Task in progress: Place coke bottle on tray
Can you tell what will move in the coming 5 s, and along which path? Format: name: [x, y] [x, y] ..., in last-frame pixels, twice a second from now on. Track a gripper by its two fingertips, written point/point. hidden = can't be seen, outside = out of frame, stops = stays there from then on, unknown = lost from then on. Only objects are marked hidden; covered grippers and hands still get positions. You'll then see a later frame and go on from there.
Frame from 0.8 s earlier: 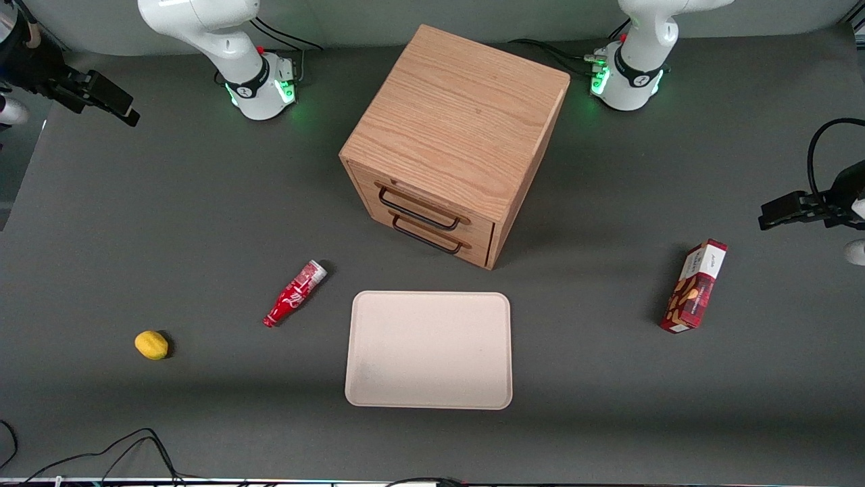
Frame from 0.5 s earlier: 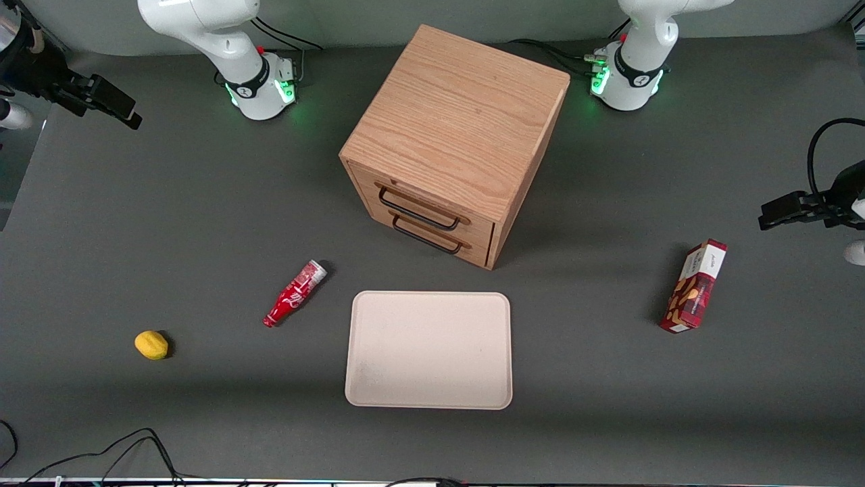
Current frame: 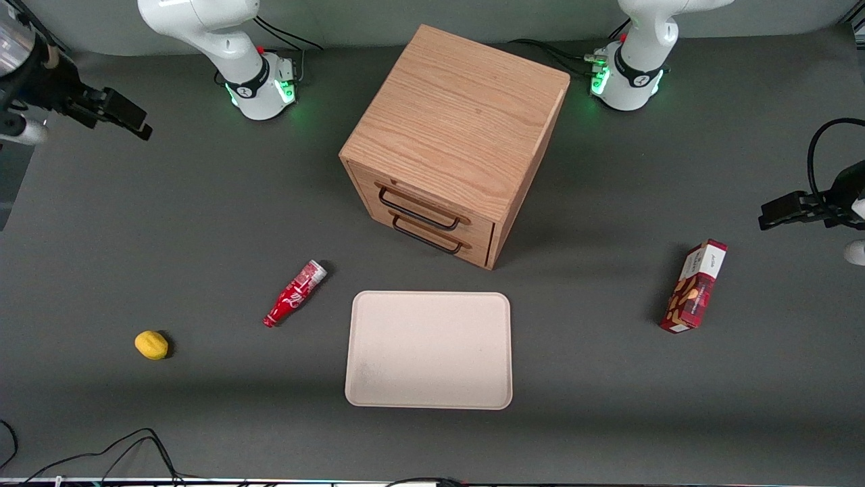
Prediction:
red coke bottle: [296, 292] [296, 292] [296, 292] [296, 292] [296, 292] [295, 293] [286, 290] [291, 295] [315, 309] [361, 340] [362, 347]
gripper: [97, 123]/[147, 134] [183, 194]/[221, 217] [242, 246]/[270, 273] [278, 267]/[301, 293] [287, 277]/[308, 302] [297, 285]/[308, 299] [276, 280]/[294, 290] [234, 275]/[260, 277] [322, 307]/[345, 306] [355, 334]/[375, 333] [358, 344]/[378, 344]

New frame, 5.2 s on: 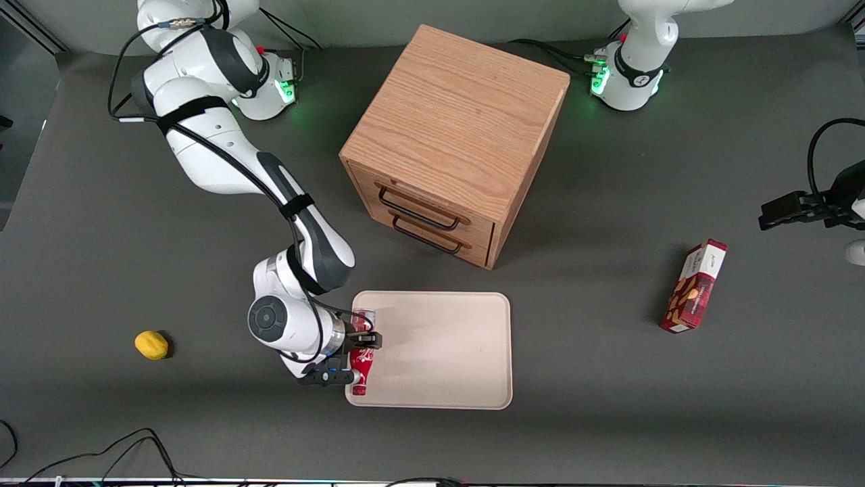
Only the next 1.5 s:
red coke bottle: [362, 350] [383, 350] [404, 350] [422, 350]
gripper: [357, 346]/[377, 345] [347, 348]/[382, 347] [318, 347]/[357, 344] [158, 265]/[209, 270]

